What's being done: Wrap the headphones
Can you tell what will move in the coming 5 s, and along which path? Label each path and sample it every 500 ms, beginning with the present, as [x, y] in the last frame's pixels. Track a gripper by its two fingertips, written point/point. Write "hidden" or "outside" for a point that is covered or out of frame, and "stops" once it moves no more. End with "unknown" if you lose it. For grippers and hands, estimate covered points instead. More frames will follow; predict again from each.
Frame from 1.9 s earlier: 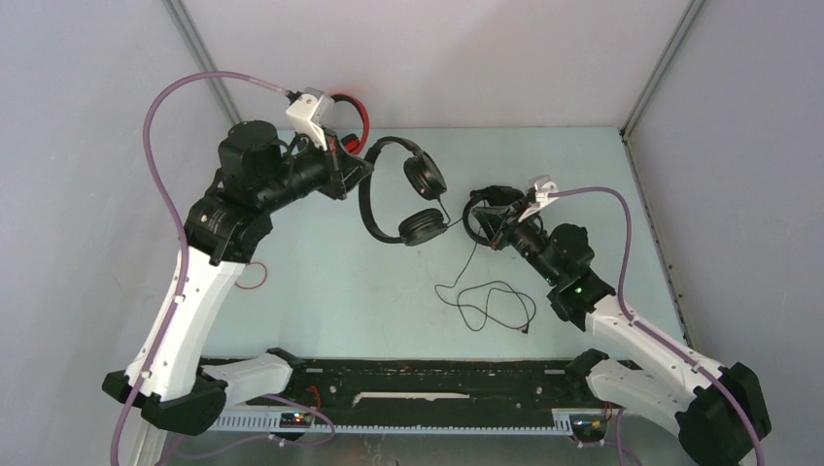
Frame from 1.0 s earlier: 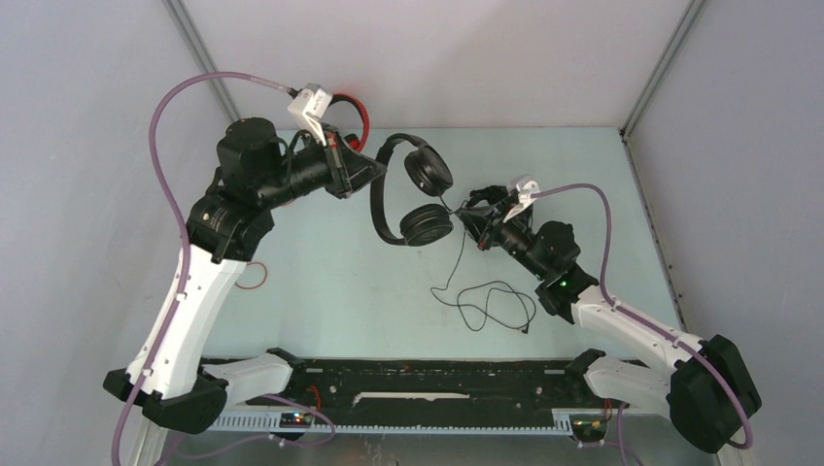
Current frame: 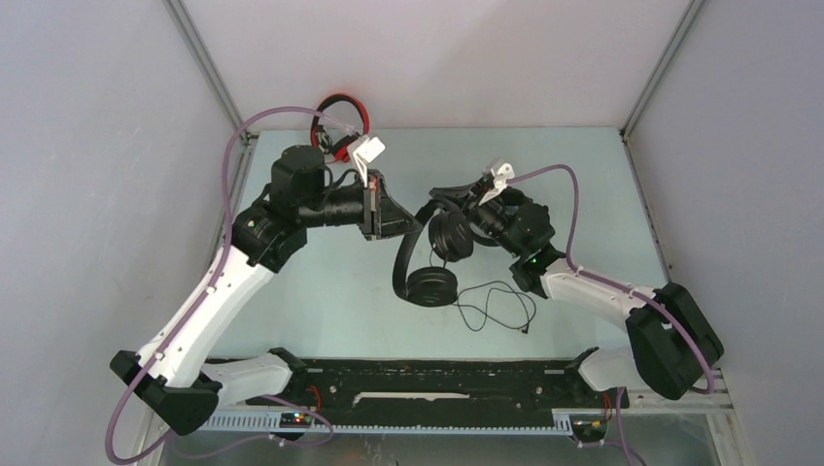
black wired headphones: [431, 252] [414, 246] [396, 240] [382, 234] [394, 203] [397, 180] [389, 168] [385, 168] [384, 157] [370, 139] [372, 146]
robot's left gripper: [423, 226]/[423, 226] [386, 236]/[386, 236] [352, 217]/[352, 217] [347, 212]/[347, 212] [353, 186]/[353, 186] [352, 166]/[352, 166] [337, 153]/[337, 153] [333, 152]/[333, 152] [336, 146]/[336, 146] [332, 132]/[332, 132] [311, 123]/[311, 123]
robot's right gripper: [432, 189]/[432, 189] [470, 172]/[470, 172] [458, 187]/[458, 187] [411, 228]/[411, 228] [411, 242]/[411, 242] [412, 254]/[414, 249] [414, 243]/[424, 221] [416, 243]/[428, 217] [413, 237]/[426, 212] [419, 251]/[423, 244] [436, 243]/[436, 243]

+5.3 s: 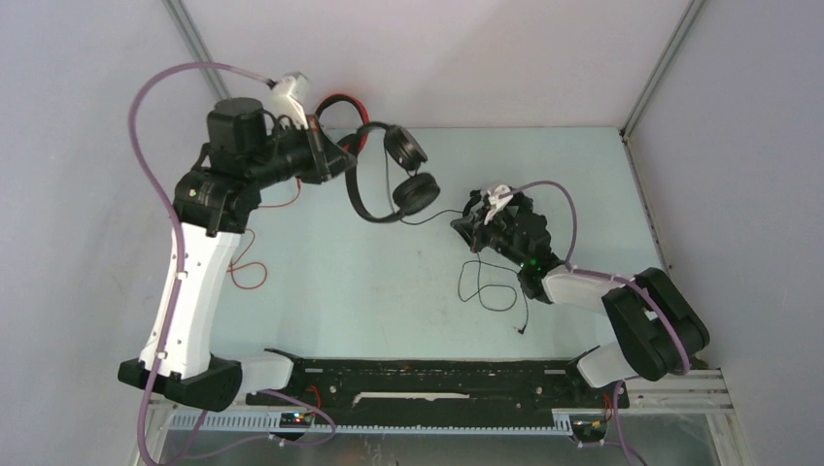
black wired headphones: [393, 173] [405, 220] [403, 246] [397, 243] [396, 226] [401, 205] [409, 184] [416, 182] [423, 180] [412, 169] [396, 154]
robot's left gripper: [355, 158]/[355, 158] [381, 201]/[381, 201] [381, 209]/[381, 209] [374, 208]/[374, 208] [367, 194]/[367, 194] [366, 178]/[366, 178] [366, 170]/[366, 170] [373, 163]/[373, 163] [382, 169]/[382, 169] [372, 167]/[372, 167] [357, 147]/[357, 147]
robot's right gripper: [452, 221]/[452, 221] [472, 182]/[472, 182] [465, 194]/[465, 194] [448, 211]/[448, 211] [421, 225]/[421, 225] [406, 230]/[407, 229] [405, 230]/[405, 229] [398, 229]/[399, 228] [399, 236]/[399, 236] [403, 245]/[404, 243] [394, 248]/[398, 239]

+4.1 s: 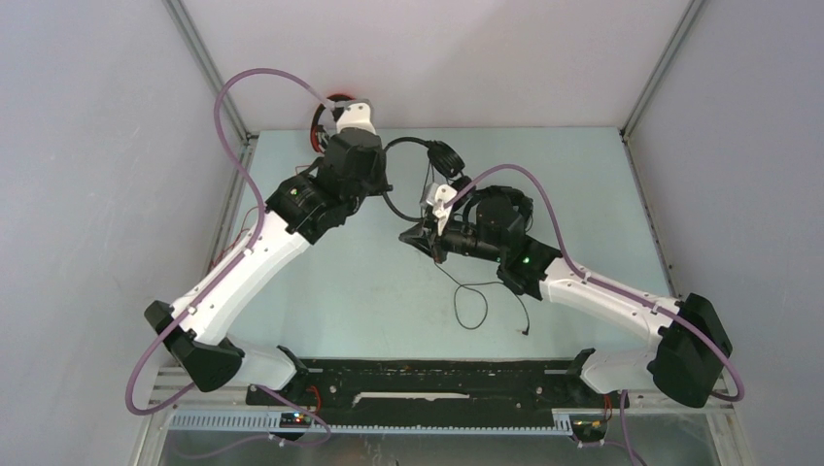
black wired headphones: [424, 180] [408, 165] [392, 150] [377, 141] [369, 147] [373, 154] [387, 203] [402, 253] [402, 261] [403, 260] [403, 250]
robot's left gripper: [380, 169]/[380, 169] [371, 167]/[371, 167] [354, 144]/[354, 144] [330, 132]/[330, 132] [317, 134]/[317, 134] [317, 135]/[317, 135] [352, 183]/[352, 183] [376, 213]/[376, 213] [380, 228]/[380, 228] stops
robot's right gripper: [399, 237]/[399, 237] [402, 244]/[402, 242] [394, 249]/[398, 239] [417, 281]/[417, 281] [430, 263]/[430, 263] [440, 253]/[440, 253] [457, 216]/[457, 216] [463, 202]/[463, 202] [462, 212]/[462, 212] [454, 204]/[454, 204] [444, 211]/[444, 211]

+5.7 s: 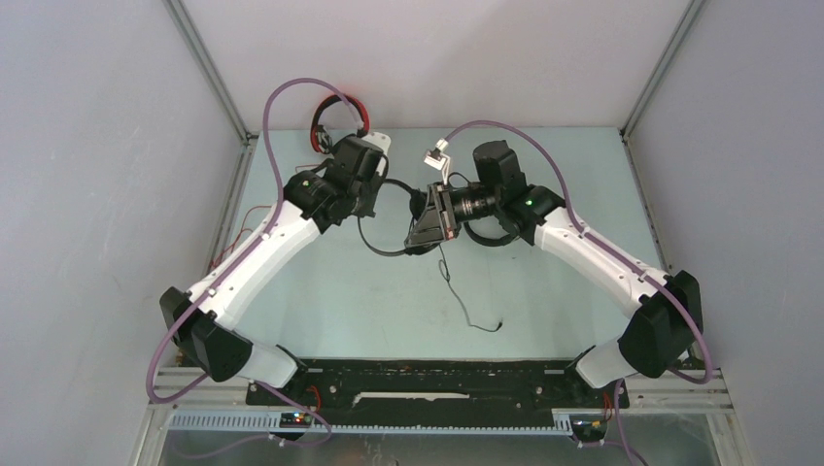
black wired headphones: [397, 218] [401, 205] [406, 190] [406, 179] [405, 168] [403, 162] [401, 152] [393, 146] [356, 126] [339, 122] [381, 177]
robot's left gripper: [364, 201]/[364, 201] [360, 189]/[360, 189] [364, 180]/[364, 180] [360, 169]/[360, 169] [358, 160]/[358, 160] [359, 158]/[359, 158] [355, 146]/[355, 146] [357, 148]/[357, 148] [316, 131]/[316, 131] [289, 121]/[289, 121] [335, 156]/[335, 156]
robot's right gripper: [405, 242]/[406, 242] [413, 254]/[414, 251] [416, 255]/[418, 251] [418, 244]/[422, 237] [420, 243]/[428, 232] [417, 258]/[425, 247] [420, 267]/[428, 254] [408, 264]/[414, 249] [440, 249]/[440, 249] [476, 237]/[476, 237] [490, 217]/[490, 217]

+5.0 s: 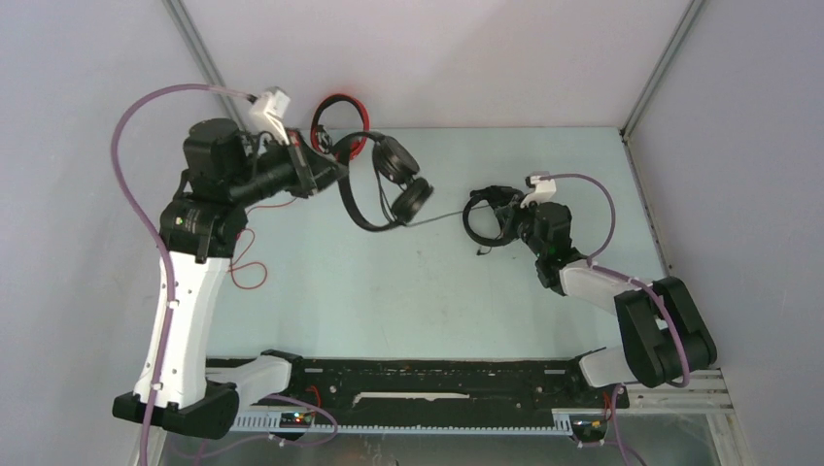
black wired headphones: [385, 182] [413, 246] [407, 269] [405, 264] [404, 259] [402, 249] [400, 228] [398, 208] [399, 196] [402, 186] [404, 184]
robot's left gripper: [347, 168]/[347, 168] [389, 223]/[389, 223] [387, 239]/[387, 239] [392, 240]/[392, 240] [388, 235]/[388, 235] [381, 222]/[381, 222] [371, 203]/[371, 203] [360, 192]/[360, 192] [364, 184]/[364, 184] [370, 181]/[370, 181] [374, 182]/[374, 182]
robot's right gripper: [497, 210]/[497, 210] [513, 177]/[513, 177] [502, 167]/[502, 167] [492, 172]/[492, 172] [475, 165]/[475, 165] [441, 180]/[441, 180] [409, 228]/[409, 228] [402, 238]/[402, 238] [404, 228]/[404, 228] [393, 213]/[393, 213] [411, 216]/[411, 216]

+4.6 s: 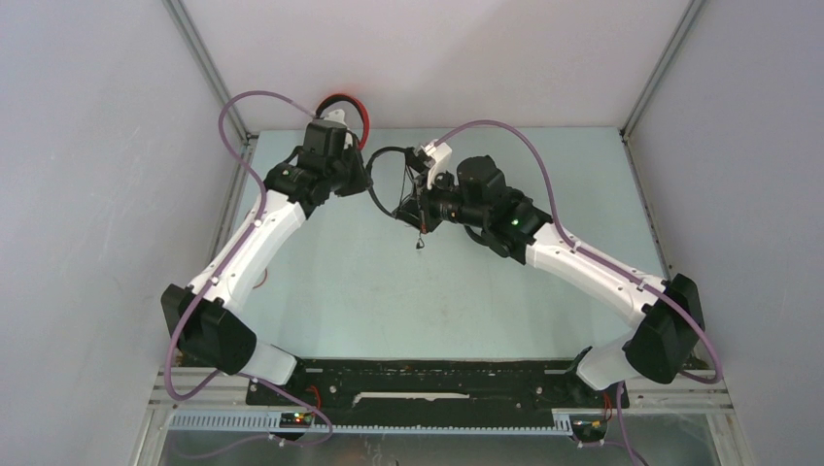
black wired headphones: [402, 185] [405, 184] [408, 183] [403, 179] [402, 176] [413, 191] [425, 219] [431, 247] [419, 257] [415, 257] [406, 253]
robot's left gripper: [370, 181]/[370, 181] [374, 182]/[374, 182] [366, 182]/[366, 182] [363, 184]/[363, 184] [361, 181]/[361, 181] [374, 186]/[374, 186] [382, 203]/[382, 203] [401, 221]/[401, 221] [400, 223]/[400, 223] [400, 218]/[400, 218] [390, 216]/[390, 216]
robot's right gripper: [393, 213]/[393, 213] [411, 216]/[411, 216] [429, 209]/[429, 209] [430, 203]/[430, 203] [442, 221]/[442, 221] [455, 215]/[455, 215] [451, 229]/[452, 228] [455, 238]/[455, 238] [457, 250]/[457, 250] [448, 250]/[448, 250] [435, 250]/[435, 250]

